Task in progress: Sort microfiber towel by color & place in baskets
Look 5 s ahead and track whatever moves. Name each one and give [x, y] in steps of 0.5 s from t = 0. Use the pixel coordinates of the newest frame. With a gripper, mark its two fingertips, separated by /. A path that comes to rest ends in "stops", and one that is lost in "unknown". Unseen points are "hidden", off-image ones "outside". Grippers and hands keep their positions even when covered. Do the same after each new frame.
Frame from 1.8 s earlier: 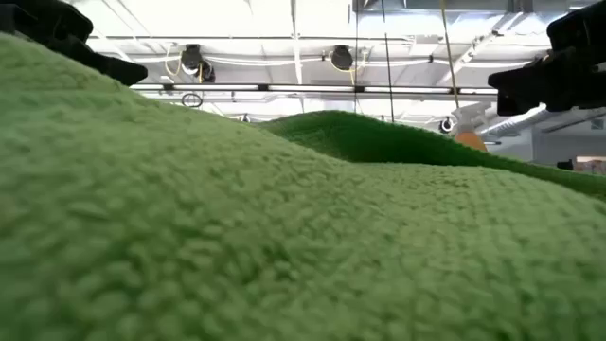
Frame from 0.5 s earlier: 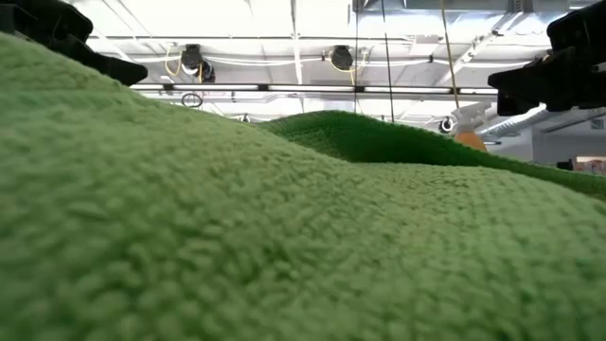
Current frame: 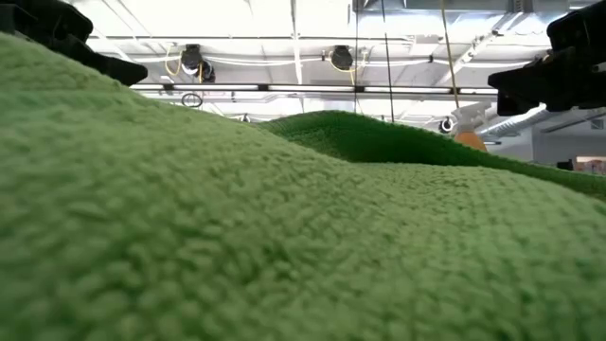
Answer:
robot's left gripper: [145, 75]/[143, 73] [145, 74]/[143, 73] [145, 74]/[143, 73] [145, 75]/[143, 73] [145, 74]/[143, 73] [145, 75]/[143, 73] [145, 75]/[143, 73] [146, 74]/[144, 72] [148, 75]/[146, 74] [150, 52]/[148, 50] outside
robot's right gripper: [489, 78]/[489, 78] [489, 79]/[489, 79] [489, 78]/[489, 78] [489, 78]/[489, 78] [489, 78]/[489, 78] [479, 77]/[479, 77] [483, 1]/[483, 1] outside outside [430, 17]/[430, 17] [437, 69]/[437, 69]

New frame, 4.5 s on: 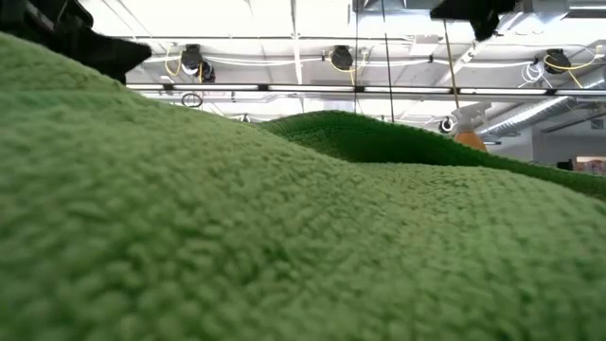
robot's left gripper: [150, 52]/[148, 50] outside outside [233, 18]/[233, 17] [245, 57]/[242, 45] [249, 53]/[246, 36] [252, 68]/[249, 54] [260, 66]/[258, 51] [260, 66]/[258, 51] [261, 67]/[258, 53] [296, 60]/[299, 43]
robot's right gripper: [430, 17]/[430, 17] [437, 69]/[437, 69] [458, 100]/[458, 100] [478, 118]/[478, 118] [488, 124]/[488, 124] [477, 155]/[479, 160] [469, 184]/[472, 177] [488, 231]/[488, 215] [489, 230]/[489, 230] [483, 167]/[483, 168] [475, 38]/[474, 39]

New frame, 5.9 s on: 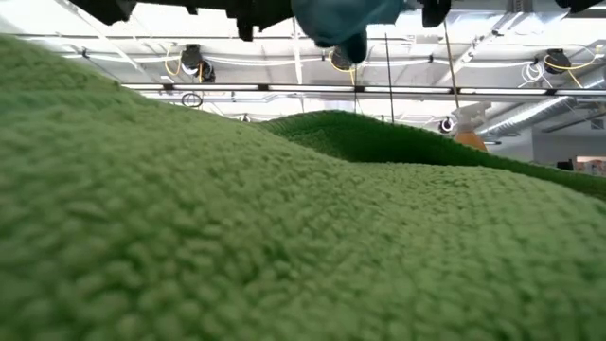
blue microfiber towel: [343, 14] [337, 14] [326, 11] [311, 7] [324, 7] [344, 9] [323, 18] [292, 29] [263, 21] [239, 33] [223, 78]
robot's left gripper: [314, 0]/outside outside outside outside outside outside outside [306, 9]/[306, 6] [268, 12]/[269, 11] [240, 32]/[241, 32] [223, 83]/[224, 84]

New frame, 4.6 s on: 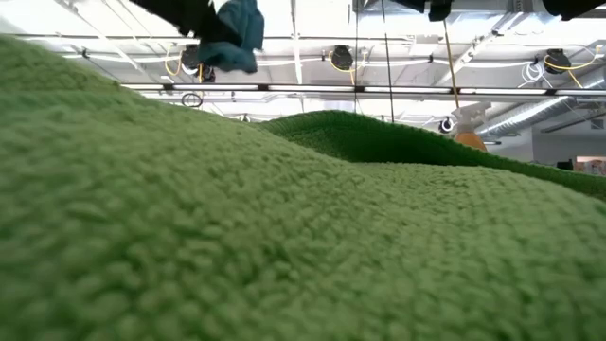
blue microfiber towel: [234, 36] [220, 88] hidden hidden hidden hidden hidden hidden hidden hidden hidden
robot's left gripper: [237, 43]/[238, 43] [220, 94]/[221, 94] [221, 145]/[222, 146] [212, 174]/[212, 175] [211, 185]/[211, 186] [206, 185]/[207, 188] [188, 162]/[192, 166] [200, 100]/[199, 91] [163, 54]/[136, 24] [102, 101]/[42, 65] [51, 189]/outside

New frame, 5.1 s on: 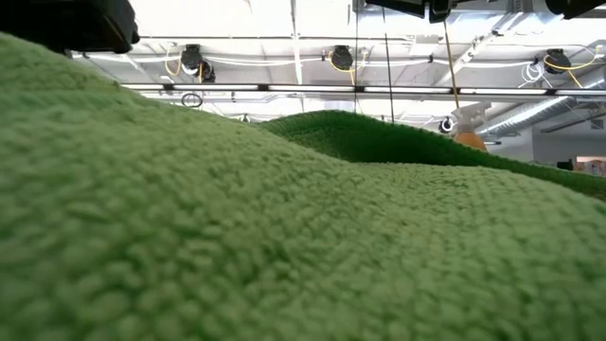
blue microfiber towel: hidden hidden hidden hidden [166, 78] [187, 56] [197, 39] [203, 37] [210, 43] [215, 48] [216, 49]
robot's left gripper: [54, 190]/outside [88, 240]/[44, 244] [107, 281]/[74, 296] [81, 228]/[77, 229] [150, 64]/[148, 63] [190, 22]/[189, 21] outside outside [203, 1]/outside outside outside
robot's right gripper: outside outside outside outside outside outside/[217, 6] [188, 9]/[230, 32] [190, 9]/[213, 23] [206, 29]/[209, 30] [221, 35]/[223, 35] [221, 35]/[223, 35]

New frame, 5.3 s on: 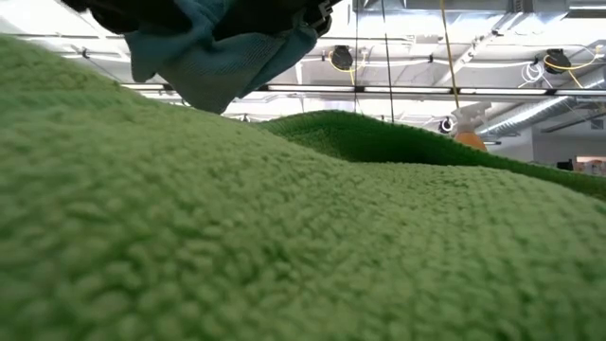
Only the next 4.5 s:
blue microfiber towel: [217, 49] [217, 51] [219, 53] [218, 60] [198, 72] [183, 81] hidden hidden hidden hidden
robot's left gripper: [193, 42]/[192, 29] [215, 54]/[211, 53] [213, 54]/[212, 54] [217, 78]/[216, 78] [190, 50]/[191, 50] [173, 104]/[174, 104] [166, 142]/[166, 141] [165, 144]/[165, 142] [162, 148]/[166, 143] [171, 134]/[174, 129]
robot's right gripper: [221, 34]/[222, 34] [214, 32]/[215, 33] [215, 38]/[222, 41] [257, 58]/[271, 57] [328, 59]/[337, 62] [322, 52]/[331, 57] [320, 49]/[330, 55] stops

